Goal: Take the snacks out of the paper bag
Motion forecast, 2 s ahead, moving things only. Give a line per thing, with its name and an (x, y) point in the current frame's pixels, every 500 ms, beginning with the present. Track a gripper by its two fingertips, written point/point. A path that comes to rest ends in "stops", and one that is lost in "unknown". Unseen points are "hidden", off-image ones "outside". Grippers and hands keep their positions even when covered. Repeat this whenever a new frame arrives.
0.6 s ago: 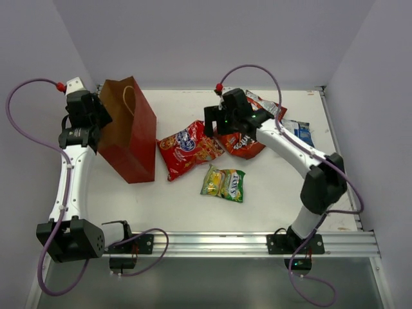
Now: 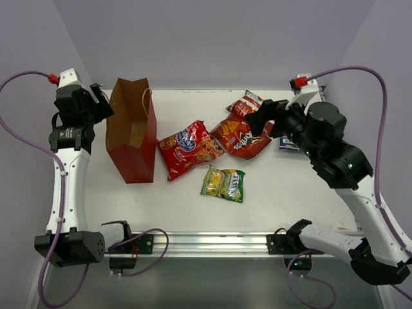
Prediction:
robot's left gripper: (85, 114)/(106, 105) (79, 104)/(108, 99) (64, 103)/(98, 98) (66, 107)/(100, 102) (64, 111)/(98, 105)
robot's right gripper: (247, 115)/(272, 110) (300, 116)/(332, 112) (330, 118)/(367, 113) (344, 124)/(383, 119) (340, 124)/(379, 119)

